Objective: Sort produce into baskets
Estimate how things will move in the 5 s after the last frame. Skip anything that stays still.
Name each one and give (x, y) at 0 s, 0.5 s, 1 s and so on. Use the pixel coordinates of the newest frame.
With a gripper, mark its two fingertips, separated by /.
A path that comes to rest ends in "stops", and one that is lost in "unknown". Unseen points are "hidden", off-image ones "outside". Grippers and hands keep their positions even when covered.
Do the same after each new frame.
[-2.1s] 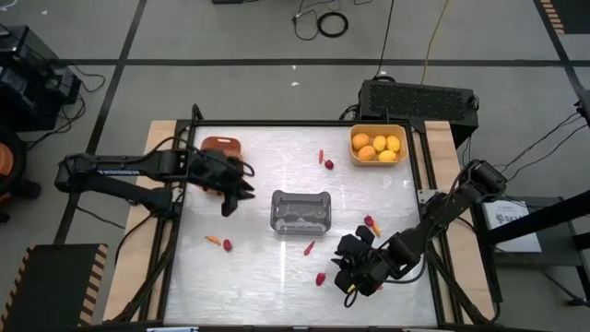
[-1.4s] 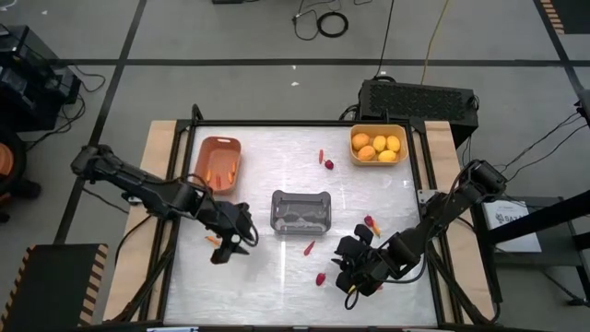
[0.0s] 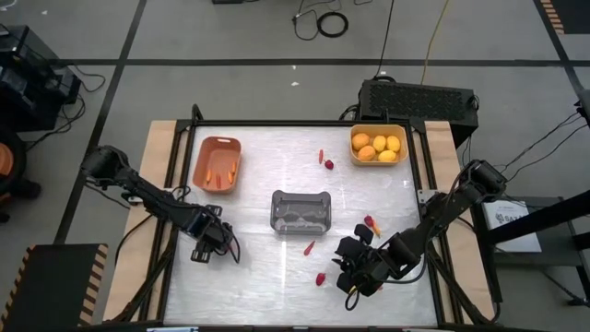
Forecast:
robot's left gripper: (215, 233)/(212, 244) (214, 236)/(213, 242) (212, 236)/(211, 240) (233, 206)/(234, 210) (218, 165)/(221, 168) (219, 155)/(223, 158) (229, 146)/(234, 150) (248, 153)/(252, 159) (255, 157)/(259, 163) (256, 161)/(260, 167) (249, 164)/(253, 170)
robot's right gripper: (333, 259)/(335, 253) (333, 259)/(336, 253) (334, 259)/(336, 253) (333, 258)/(335, 252) (326, 254)/(329, 249) (357, 231)/(361, 226) (380, 238)/(387, 233) (374, 241)/(386, 232) (372, 231)/(381, 224) (374, 231)/(378, 229) (377, 233)/(378, 232)

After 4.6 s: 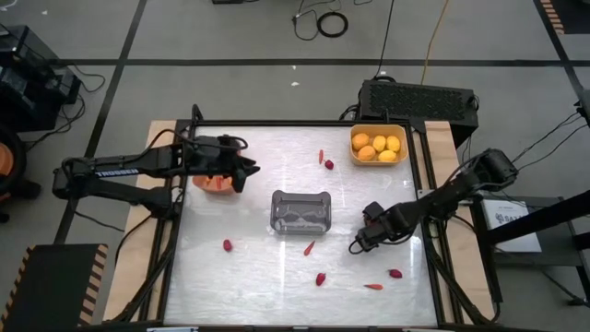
orange toy carrot: hidden hidden hidden (265, 156) (253, 159) (241, 162) (231, 164) stops
robot's left gripper: (256, 162)/(260, 168) (245, 165)/(249, 171) (222, 169)/(228, 175) (208, 169)/(214, 174) (203, 175)/(209, 181) (198, 175)/(204, 181) (202, 174)/(207, 180) (217, 172)/(221, 179) stops
robot's right gripper: (375, 232)/(377, 231) (371, 230)/(372, 229) (322, 189)/(323, 188) (264, 161)/(265, 161) (229, 157)/(230, 157) (222, 157)/(227, 154) (251, 160)/(258, 156) (305, 148)/(312, 143) (318, 150)/(325, 146) (318, 155)/(324, 151) (314, 161)/(321, 157)

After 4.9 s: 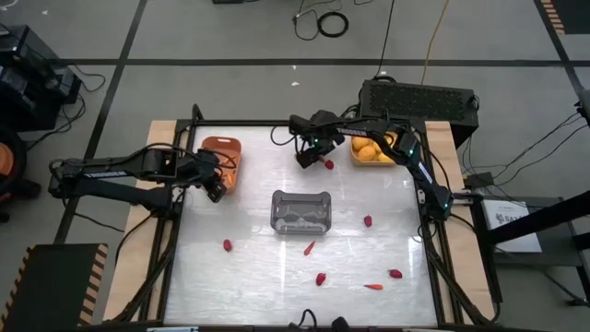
reddish toy carrot: (321, 157) (320, 157) (319, 158) hidden hidden (222, 170) (224, 172) (224, 172) hidden hidden hidden
robot's left gripper: (218, 174)/(224, 180) (218, 174)/(224, 180) (218, 174)/(224, 180) (217, 176)/(221, 183) (215, 179)/(220, 186) (216, 179)/(220, 187) (216, 179)/(220, 186) (218, 179)/(222, 186) (240, 173)/(243, 181) (256, 180)/(259, 188) (257, 182)/(259, 190)
robot's right gripper: (316, 160)/(322, 156) (314, 162)/(317, 160) (311, 160)/(312, 159) (255, 160)/(257, 159) (224, 156)/(226, 155) (223, 157)/(226, 155) (229, 168)/(233, 164) (270, 193)/(275, 189) (298, 244)/(306, 239) (305, 254)/(317, 251) (305, 252)/(319, 250)

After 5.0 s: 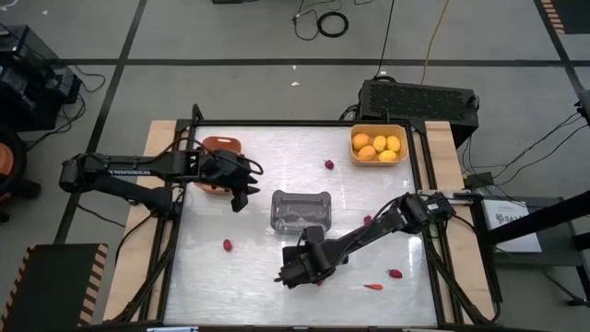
robot's left gripper: (257, 182)/(259, 190) (257, 182)/(259, 190) (256, 182)/(258, 190) (255, 181)/(257, 189) (242, 182)/(245, 189) (208, 178)/(215, 184) (203, 177)/(210, 181) (203, 175)/(210, 177) (204, 174)/(212, 177) (208, 182)/(213, 188) (229, 184)/(232, 192)
robot's right gripper: (305, 252)/(319, 250) (303, 248)/(317, 248) (306, 249)/(314, 249) (307, 252)/(309, 252) (287, 218)/(289, 217) (258, 162)/(259, 161) (232, 153)/(233, 152) (230, 165)/(232, 162) (230, 172)/(233, 168) (263, 190)/(268, 185) (318, 244)/(325, 235)

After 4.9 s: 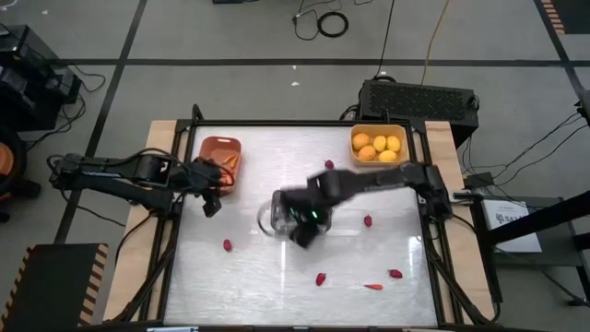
red-orange toy carrot: (373, 287) (373, 287) (373, 287) (373, 287) hidden hidden hidden hidden hidden (230, 165) (226, 172)
robot's left gripper: (225, 185)/(228, 193) (235, 186)/(238, 194) (240, 190)/(243, 197) (240, 192)/(244, 198) (240, 191)/(244, 198) (240, 191)/(244, 198) (240, 191)/(244, 198) (226, 201)/(229, 208) (212, 214)/(216, 221) (208, 225)/(213, 230) (214, 226)/(220, 230)
robot's right gripper: (306, 231)/(313, 223) (355, 283)/(361, 272) (373, 288)/(378, 277) (368, 292)/(372, 281) (372, 292)/(376, 281) (371, 288)/(372, 286) (350, 292)/(350, 291) (286, 238)/(286, 237) (234, 167)/(234, 167) (229, 161)/(229, 161) (225, 168)/(228, 166)

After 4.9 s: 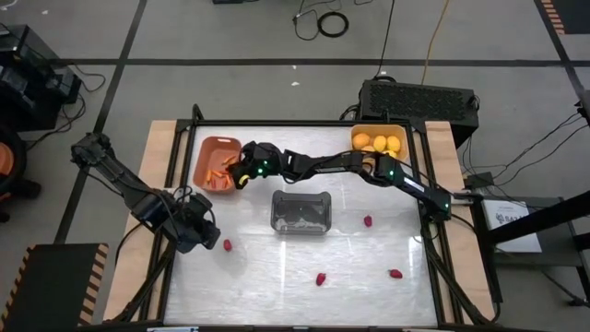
red toy strawberry: (227, 245) (227, 245) (227, 245) (227, 245) hidden hidden hidden hidden (293, 210) (294, 210) (304, 218)
robot's left gripper: (213, 226)/(219, 231) (216, 230)/(222, 236) (225, 243)/(225, 253) (224, 253)/(216, 260) (232, 244)/(221, 253) (234, 241)/(221, 251) (231, 241)/(223, 247) (239, 235)/(235, 240) (288, 216)/(286, 223) (294, 208)/(294, 214) (294, 205)/(294, 215)
robot's right gripper: (226, 166)/(228, 164) (225, 171)/(228, 168) (245, 185)/(248, 181) (277, 250)/(281, 243) (289, 274)/(294, 266) (290, 271)/(295, 263) (291, 272)/(295, 263) (294, 273)/(298, 265) (321, 255)/(326, 247) (330, 255)/(336, 248) (335, 252)/(340, 245)

